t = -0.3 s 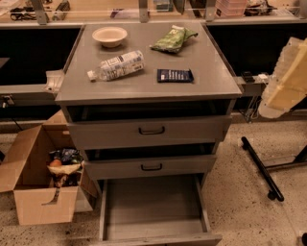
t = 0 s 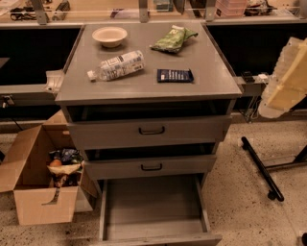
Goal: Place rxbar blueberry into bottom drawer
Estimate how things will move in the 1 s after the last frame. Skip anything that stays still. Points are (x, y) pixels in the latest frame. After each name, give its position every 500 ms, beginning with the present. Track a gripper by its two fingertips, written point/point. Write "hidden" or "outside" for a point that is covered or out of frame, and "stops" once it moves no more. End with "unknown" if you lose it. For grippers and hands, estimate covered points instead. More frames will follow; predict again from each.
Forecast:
white and yellow robot gripper: (270, 115)/(264, 111) (267, 119)/(261, 114) (264, 123)/(260, 118)

